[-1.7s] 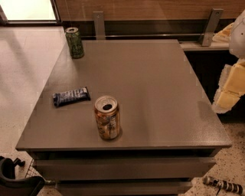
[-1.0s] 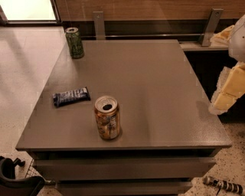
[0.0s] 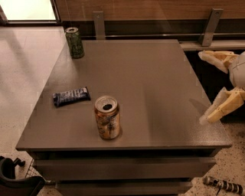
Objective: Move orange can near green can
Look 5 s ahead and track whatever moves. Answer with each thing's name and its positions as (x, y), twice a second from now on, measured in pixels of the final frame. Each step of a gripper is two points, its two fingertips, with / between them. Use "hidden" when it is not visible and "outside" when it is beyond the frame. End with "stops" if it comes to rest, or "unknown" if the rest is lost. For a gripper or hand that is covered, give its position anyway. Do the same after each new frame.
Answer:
robot gripper: (200, 55)/(202, 121) (193, 56)/(196, 121) (185, 58)/(191, 121) (177, 65)/(182, 127) (162, 75)/(167, 136) (151, 81)/(155, 140) (140, 86)/(144, 144) (130, 89)/(133, 147) (122, 88)/(126, 147) (111, 97)/(111, 137) (106, 103)/(104, 130)

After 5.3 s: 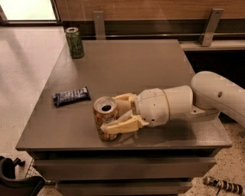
orange can: (106, 119) (106, 114) (105, 102) (104, 79) (100, 62) (100, 46) (106, 29) (106, 34) (99, 46) (94, 54) (93, 54)
robot gripper: (104, 105)/(103, 127) (103, 101)/(102, 123) (103, 89)/(102, 110) (101, 67)/(100, 83) (98, 53)/(96, 65) (97, 38)/(95, 47) (103, 22)/(101, 30) (103, 27)/(101, 35) (96, 38)/(94, 47) (91, 46)/(89, 55) (90, 46)/(87, 56)

